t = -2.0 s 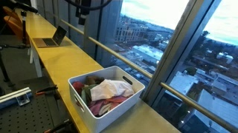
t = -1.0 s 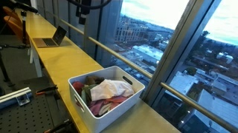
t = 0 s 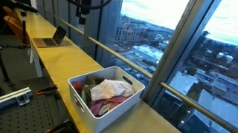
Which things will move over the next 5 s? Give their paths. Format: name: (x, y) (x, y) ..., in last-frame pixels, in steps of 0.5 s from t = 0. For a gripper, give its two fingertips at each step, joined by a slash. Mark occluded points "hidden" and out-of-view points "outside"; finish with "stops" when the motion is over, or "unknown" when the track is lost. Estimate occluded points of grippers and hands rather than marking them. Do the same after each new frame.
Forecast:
pale pink cloth: (111, 90) (111, 90) (111, 90) (111, 90) (111, 90) (111, 90) (111, 90) (110, 92) (110, 95) (110, 90) (107, 65)
dark pink cloth: (106, 103) (106, 103) (106, 103) (106, 103) (106, 103) (106, 103) (106, 103) (105, 105) (104, 107) (106, 104) (106, 84)
off-white towel: (107, 107) (107, 107) (107, 107) (107, 107) (107, 107) (107, 107) (107, 107) (106, 108) (106, 109) (107, 107) (113, 92)
gripper: (82, 24)/(79, 17) (82, 24)/(79, 17) (83, 25)/(79, 18) (105, 36)/(98, 30) (120, 59)/(112, 52) (126, 80)/(118, 72) (123, 89)/(116, 81) (117, 102)/(111, 92) (116, 104)/(112, 98) (116, 96)/(115, 95) (113, 66)/(113, 66)

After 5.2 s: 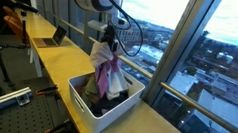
pale pink cloth: (105, 53) (90, 27) (80, 15) (80, 24) (81, 42) (80, 62) (80, 72) stops
dark pink cloth: (105, 73) (88, 50) (76, 39) (77, 47) (78, 58) (74, 69) (73, 74) stops
off-white towel: (116, 83) (110, 79) (107, 78) (107, 78) (107, 78) (107, 78) (107, 78) (107, 78) (107, 78) (107, 80) (106, 82)
gripper: (109, 54)/(108, 54) (94, 28)/(94, 28) (82, 14)/(82, 14) (86, 27)/(85, 27) (87, 41)/(86, 41) (89, 43)/(84, 41) (98, 40)/(90, 37) (112, 52)/(104, 47) (115, 74)/(107, 67) (108, 91)/(102, 82) (104, 99)/(99, 90)

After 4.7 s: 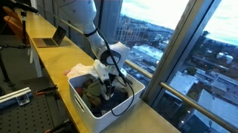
off-white towel: (106, 81) (106, 83) (106, 82) (106, 73) (94, 61) (80, 49) (74, 45) (79, 49) (79, 50) (76, 51) (71, 51)
dark navy cloth: (109, 103) (109, 103) (110, 101) (109, 91) (102, 77) (94, 63) (89, 56) (90, 57) (91, 58) (88, 57) (82, 55)
purple patterned cloth: (108, 105) (108, 105) (108, 105) (109, 102) (109, 101) (108, 99) stops
brown plush animal: (91, 93) (91, 93) (91, 93) (91, 85) (90, 84) stops
red plush ball: (80, 92) (80, 92) (80, 92) (85, 96) (87, 98) (87, 99) stops
gripper: (105, 96)/(100, 87) (104, 99)/(100, 91) (103, 94)/(102, 91) (107, 77)/(107, 77) (104, 49)/(104, 49) (87, 29)/(87, 29) (82, 32)/(82, 32) (88, 36)/(88, 36) (89, 37)/(89, 37) (83, 37)/(83, 37) (76, 37)/(76, 37)

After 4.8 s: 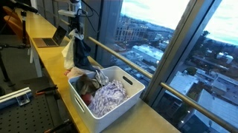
off-white towel: (70, 51) (72, 50) (84, 50) (88, 55) (90, 60) (93, 65) stops
dark navy cloth: (82, 54) (81, 55) (87, 59) (90, 64) (88, 66) (85, 69) stops
gripper: (76, 37)/(76, 37) (78, 37)/(78, 37) (90, 42)/(90, 42) (94, 50)/(94, 50) (95, 51)/(93, 50) (100, 49)/(94, 47) (113, 61)/(106, 56) (117, 80)/(110, 72) (114, 90)/(108, 82) (111, 101)/(104, 93) (108, 103)/(104, 96)

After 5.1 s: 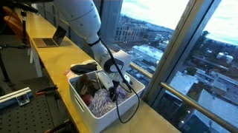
purple patterned cloth: (107, 102) (108, 97) (112, 77) (105, 66) (99, 54) (93, 44) (89, 51) (83, 57) (79, 65) stops
gripper: (108, 101)/(105, 96) (109, 92)/(108, 90) (114, 65)/(113, 64) (104, 38)/(103, 37) (92, 26)/(91, 26) (96, 34)/(95, 34) (93, 42)/(92, 42) (88, 48)/(86, 47) (102, 39)/(95, 36) (115, 49)/(107, 46) (108, 74)/(103, 67)

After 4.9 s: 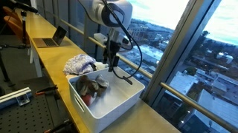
brown plush animal: (90, 86) (90, 86) (90, 87) (91, 88) (91, 90) (96, 82) (99, 56) (95, 38) (89, 40) (86, 44) (86, 54)
small grey cloth: (102, 82) (102, 82) (103, 83) (103, 83) (103, 84) (104, 85) (105, 87) (105, 90) stops
gripper: (110, 71)/(104, 65) (98, 82)/(95, 73) (91, 89)/(89, 79) (87, 92)/(86, 82) (87, 90)/(86, 86) (92, 82)/(92, 80) (100, 48)/(100, 47) (92, 28)/(91, 27) (88, 35)/(87, 34) (84, 37)/(83, 37) (85, 41)/(83, 40)

